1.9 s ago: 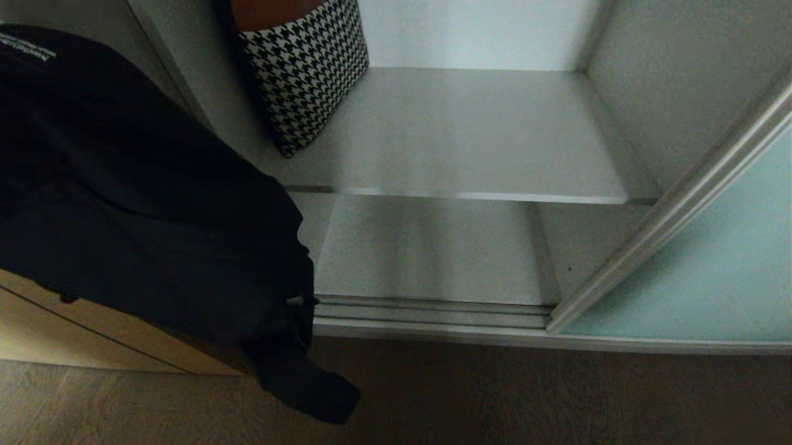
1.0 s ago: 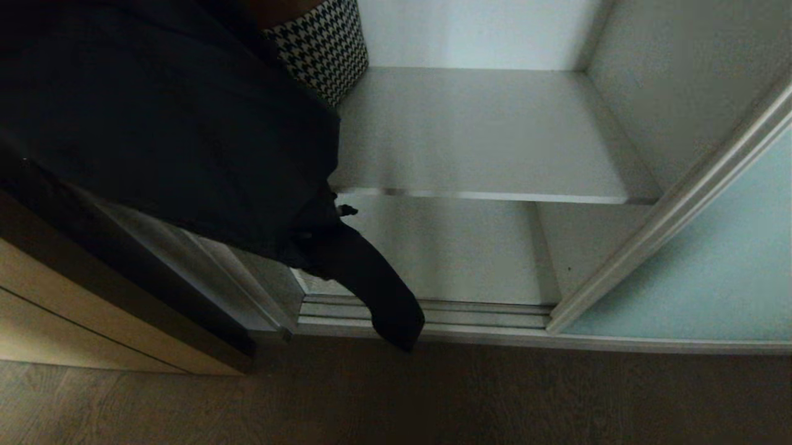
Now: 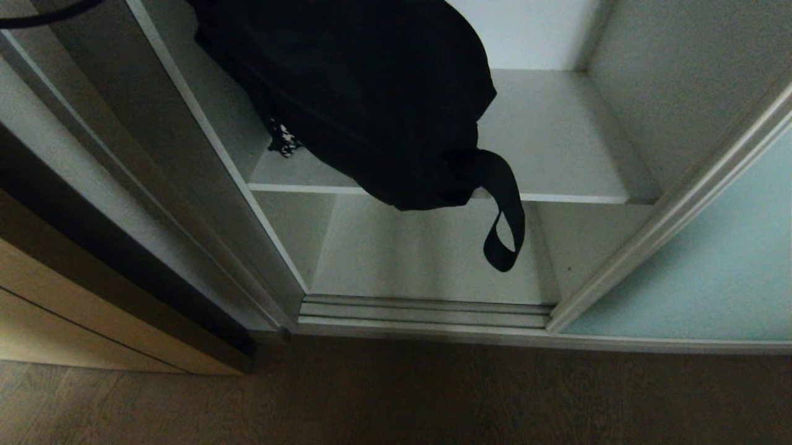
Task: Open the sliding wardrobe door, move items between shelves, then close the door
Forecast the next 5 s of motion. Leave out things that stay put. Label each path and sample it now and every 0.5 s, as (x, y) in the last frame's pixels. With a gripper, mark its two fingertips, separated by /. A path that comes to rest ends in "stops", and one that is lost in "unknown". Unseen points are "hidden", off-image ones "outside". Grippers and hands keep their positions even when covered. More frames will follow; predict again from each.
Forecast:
black backpack: (353, 80) (357, 83) (359, 87) (359, 92) (365, 114) (377, 140) (388, 113) (402, 91) (402, 111) (402, 121) (402, 120)
frosted glass sliding wardrobe door: (715, 253) (715, 253) (715, 253) (715, 256) (724, 319) (732, 370) stops
robot's left gripper: outside outside outside outside outside outside outside outside outside (376, 34)/(384, 33) (353, 17)/(403, 10)

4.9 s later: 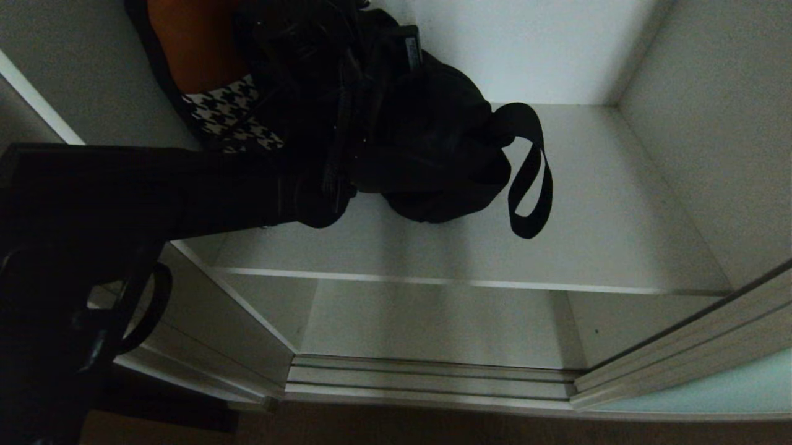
black backpack: (402, 121) (398, 117) (393, 131) stops
robot's left gripper: (358, 24)/(403, 19) outside outside outside (237, 12)/(238, 13) outside outside outside outside outside outside

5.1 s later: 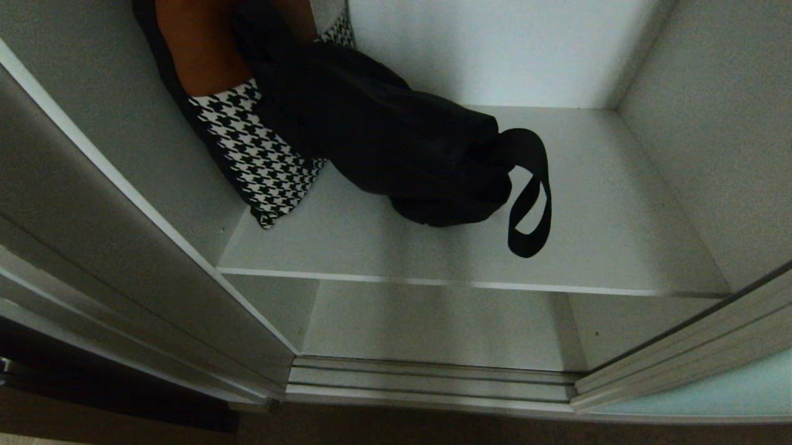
black backpack: (391, 133) (390, 128) (388, 120) (386, 93) stops
frosted glass sliding wardrobe door: (733, 373) (731, 365) (729, 350) (720, 294) stops

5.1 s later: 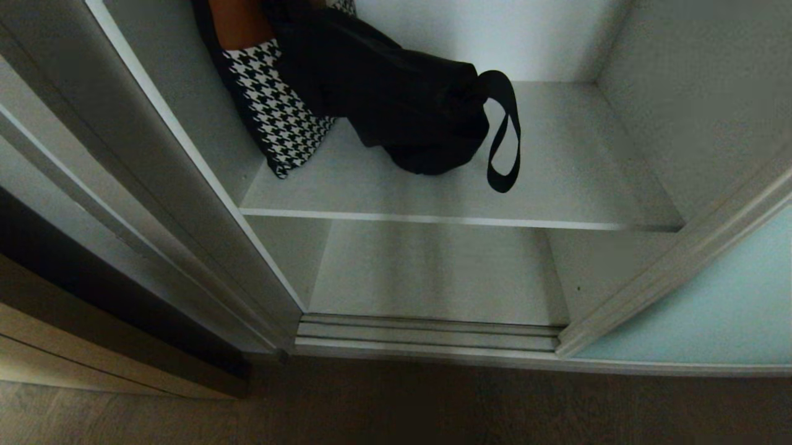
frosted glass sliding wardrobe door: (720, 294) (720, 294) (720, 294) (720, 294) (720, 294) (720, 294) (720, 294) (720, 294) (717, 290) (711, 281) (697, 247)
robot's right gripper: outside outside outside outside outside outside outside outside outside outside (780, 89)/(780, 90)

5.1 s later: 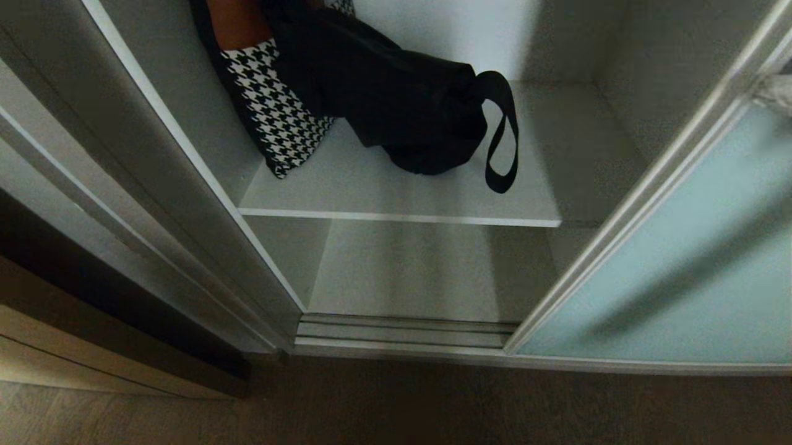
frosted glass sliding wardrobe door: (695, 242) (673, 210) (653, 200) (632, 192) (618, 186) (613, 184) stops
robot's right gripper: (763, 90)/(763, 92) (723, 83)/(722, 85) outside outside outside outside outside outside outside stops

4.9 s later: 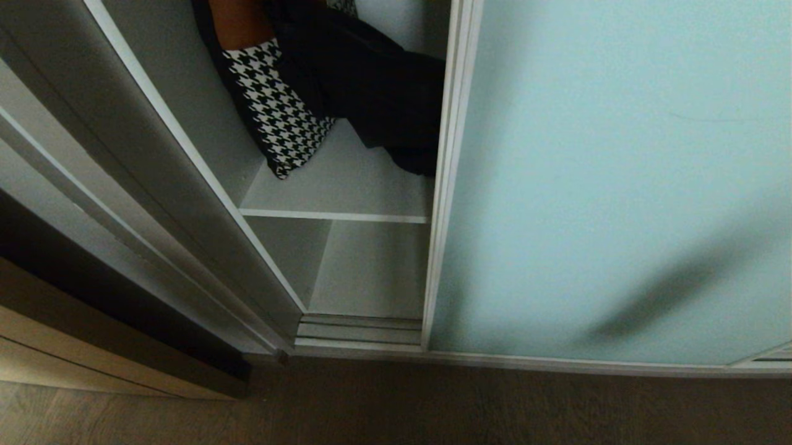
frosted glass sliding wardrobe door: (613, 184) (613, 184) (613, 184) (613, 184) (613, 184) (613, 184) (613, 184) (618, 185) (624, 187) (631, 188) (615, 184)
robot's left gripper: outside outside outside outside outside outside (456, 25)/(458, 24) (506, 57)/(507, 56) (511, 81)/(512, 80) (481, 79)/(483, 79) (440, 31)/(441, 30)

